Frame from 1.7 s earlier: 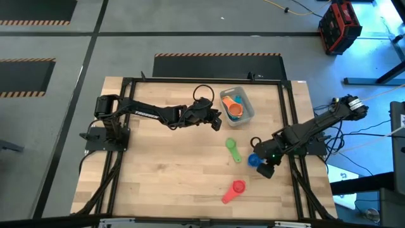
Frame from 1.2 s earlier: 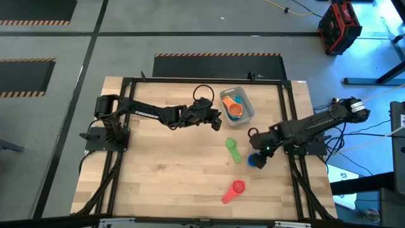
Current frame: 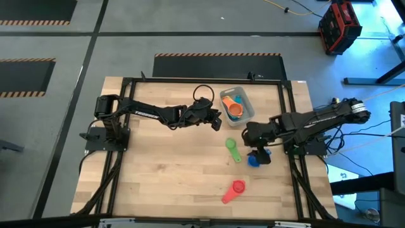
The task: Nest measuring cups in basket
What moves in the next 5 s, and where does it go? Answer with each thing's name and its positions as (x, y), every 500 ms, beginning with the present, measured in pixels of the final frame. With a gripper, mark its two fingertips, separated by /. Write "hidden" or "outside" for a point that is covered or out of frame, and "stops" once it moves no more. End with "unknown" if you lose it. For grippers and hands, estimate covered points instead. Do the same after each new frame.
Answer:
blue measuring cup: (258, 158) (258, 158) (258, 158) (258, 158) (256, 158) (249, 149) (243, 136) (239, 127) (238, 125) (238, 121) (239, 120)
robot's left gripper: (219, 111)/(221, 113) (219, 110)/(221, 112) (219, 110)/(221, 112) (219, 110)/(221, 112) (219, 110)/(221, 112) (219, 110)/(221, 112) (225, 123)/(227, 125) (224, 124)/(226, 127) (227, 121)/(229, 124) (232, 119)/(234, 122) (232, 115)/(234, 119)
robot's right gripper: (248, 155)/(246, 145) (252, 158)/(249, 149) (253, 159)/(251, 152) (252, 156)/(252, 155) (248, 155)/(248, 155) (241, 144)/(240, 144) (237, 132)/(237, 131) (233, 123)/(233, 122) (231, 120)/(231, 119) (234, 116)/(234, 115) (234, 116)/(234, 115)

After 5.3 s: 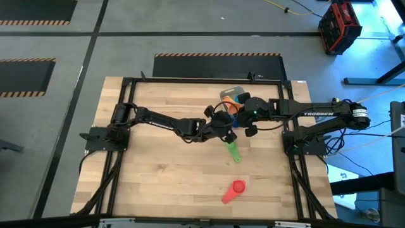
blue measuring cup: (239, 120) (237, 118) (236, 117) (235, 117) (235, 117) (234, 112) (227, 86) (233, 89) (239, 92) stops
robot's left gripper: (231, 115)/(233, 119) (228, 114)/(231, 117) (227, 109)/(229, 111) (228, 110)/(228, 110) (228, 110)/(228, 110) (222, 100)/(222, 100) (216, 85)/(216, 85) (226, 86)/(226, 86) (230, 90)/(230, 90) (233, 92)/(233, 92) (234, 93)/(234, 93)
robot's right gripper: (234, 115)/(234, 115) (231, 115)/(231, 114) (230, 114)/(230, 113) (230, 115)/(230, 114) (230, 116)/(230, 112) (227, 114)/(226, 106) (234, 99)/(237, 91) (244, 100)/(249, 94) (239, 97)/(243, 92) stops

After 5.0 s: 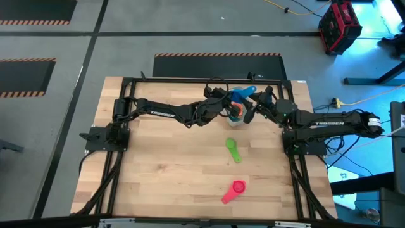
blue measuring cup: (242, 94) (242, 94) (242, 94) (241, 95) (240, 97) (239, 98) (241, 96) (241, 95) (238, 100) (237, 103) (235, 105)
robot's left gripper: (234, 93)/(234, 93) (233, 93)/(234, 93) (232, 93)/(232, 93) (229, 93)/(229, 93) (230, 93)/(230, 93) (231, 94)/(232, 95) (230, 100)/(232, 103) (233, 118)/(234, 121) (229, 120)/(230, 123) stops
robot's right gripper: (240, 96)/(244, 91) (240, 95)/(244, 91) (240, 95)/(244, 90) (243, 94)/(247, 89) (244, 94)/(247, 90) (243, 96)/(243, 96) (242, 96)/(242, 96) (242, 91)/(242, 91) (236, 93)/(236, 93) (233, 92)/(233, 92) (233, 95)/(233, 95)

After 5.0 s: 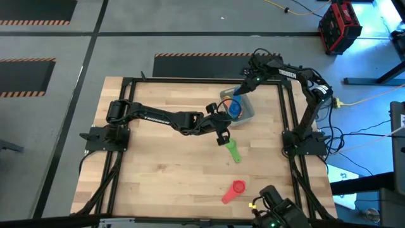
teal measuring cup: (236, 108) (235, 108) (231, 103) stops
robot's left gripper: (229, 120)/(230, 123) (229, 120)/(230, 123) (229, 120)/(230, 123) (229, 119)/(230, 122) (227, 114)/(228, 117) (223, 121)/(224, 124) (221, 135)/(222, 138) (221, 143)/(221, 147) stops
robot's right gripper: (233, 95)/(233, 95) (234, 97)/(234, 97) (233, 96)/(233, 96) (233, 84)/(233, 84) (237, 88)/(237, 87) (243, 107)/(242, 105) (248, 143)/(247, 140) (246, 172)/(245, 169) (242, 181)/(240, 178) (238, 183)/(237, 180) (238, 182)/(237, 179)

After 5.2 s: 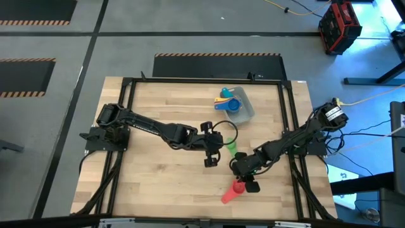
red measuring cup: (234, 191) (234, 191) (234, 191) (236, 191) (239, 192) (235, 178) (230, 158) (227, 117) (229, 101) stops
robot's left gripper: (222, 143)/(222, 147) (222, 143)/(222, 147) (222, 143)/(222, 147) (222, 143)/(222, 147) (221, 144)/(221, 148) (208, 142)/(208, 146) (200, 142)/(200, 146) (198, 138)/(198, 142) stops
robot's right gripper: (238, 182)/(237, 179) (238, 182)/(237, 179) (238, 182)/(238, 179) (240, 184)/(239, 181) (239, 183)/(239, 182) (237, 179)/(237, 179) (231, 152)/(231, 151) (232, 113)/(232, 113) (236, 99)/(236, 98) stops

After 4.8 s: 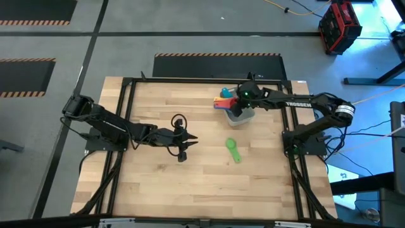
robot's right gripper: (236, 100)/(236, 100) (234, 99)/(235, 98) (234, 100)/(235, 99) (232, 102)/(236, 98) (233, 100)/(238, 94) (231, 109)/(233, 103) (234, 142)/(234, 134) (237, 148)/(237, 141) (237, 147)/(238, 140) (239, 156)/(241, 150) (238, 158)/(243, 152)

